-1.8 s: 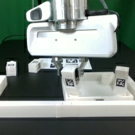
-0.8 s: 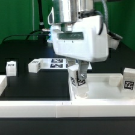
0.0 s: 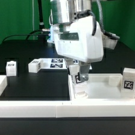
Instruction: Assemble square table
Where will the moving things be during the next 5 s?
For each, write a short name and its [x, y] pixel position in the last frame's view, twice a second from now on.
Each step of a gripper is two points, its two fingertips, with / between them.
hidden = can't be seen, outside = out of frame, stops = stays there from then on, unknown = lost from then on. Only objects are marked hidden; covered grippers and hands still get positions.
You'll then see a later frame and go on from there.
white table leg with tags: [78, 80] [78, 80] [78, 80] [78, 80] [78, 80] [78, 80] [79, 80] [81, 80] [82, 81] stops
gripper: [71, 75]/[83, 80] [67, 76]/[87, 79] [63, 78]/[90, 77] [61, 75]/[88, 74] [63, 74]/[89, 72] [71, 73]/[84, 73] [74, 74]/[85, 74] [78, 73]/[85, 75] [81, 74]/[84, 77] [75, 73]/[87, 78] [70, 74]/[94, 76]

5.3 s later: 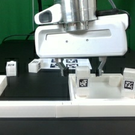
gripper: [68, 76]/[96, 76] [70, 78]/[98, 76] [69, 78]/[90, 76] [73, 78]/[86, 77] [75, 77]/[87, 78] [80, 76]/[87, 79] [78, 75]/[90, 80] [73, 76]/[95, 80] [67, 78]/[95, 77] [68, 79]/[96, 77] [76, 78]/[88, 77]

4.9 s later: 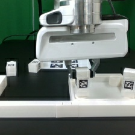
gripper: [76, 78]/[88, 77] [75, 78]/[87, 78] [78, 77]/[86, 79] [79, 77]/[86, 80] [70, 76]/[92, 81] [68, 77]/[95, 78] [69, 79]/[97, 76] [77, 78]/[89, 77] [76, 78]/[88, 78] [79, 77]/[87, 80] [73, 76]/[92, 82]

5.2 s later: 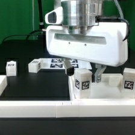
white table leg with tags: [83, 84] [83, 84] [83, 84] [82, 84] [80, 84] [82, 84] stops
gripper: [71, 76]/[94, 81] [67, 78]/[95, 79] [67, 79]/[94, 77] [74, 79]/[86, 78] [74, 78]/[87, 79] [78, 77]/[87, 79] [77, 76]/[90, 81] [71, 76]/[96, 81] [67, 78]/[95, 78] [68, 80]/[95, 77] [75, 79]/[87, 78]

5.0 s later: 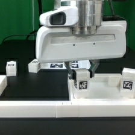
white table leg with tags: [82, 84] [80, 83] [78, 82] stops
white table leg with tags: [128, 83] [127, 83] [126, 83] stops
gripper: [75, 79]/[87, 78] [74, 78]/[87, 79] [73, 76]/[84, 78] [68, 74]/[89, 78] [74, 59]/[95, 64] [78, 59]/[97, 64] [83, 58]/[99, 64] [86, 58]/[94, 65] [89, 59]/[93, 66] [89, 68]/[92, 77] [89, 73]/[91, 83]

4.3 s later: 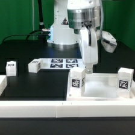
white table leg with tags: [78, 82] [78, 82] [78, 82] [79, 82] [81, 84] [78, 83] [81, 82] [95, 79] [102, 74] [109, 68] [105, 64]
white square tabletop: [99, 88] [99, 88] [99, 88] [100, 88] [101, 89] [89, 85] [86, 84] [83, 81] [82, 79] [84, 76] [79, 74]
white table leg with tags: [125, 83] [125, 83] [125, 83] [126, 83] [128, 83] [118, 77] [116, 74] [111, 67] [103, 62] [94, 58] [84, 56]
gripper: [87, 64]/[89, 73] [89, 69]/[92, 79] [88, 74]/[91, 85] [89, 77]/[90, 81] [88, 78]/[88, 79] [70, 75]/[71, 76] [69, 75]/[70, 76] [55, 77]/[57, 77] [54, 77]/[56, 77] [58, 80]/[60, 80] [60, 81]/[62, 81]

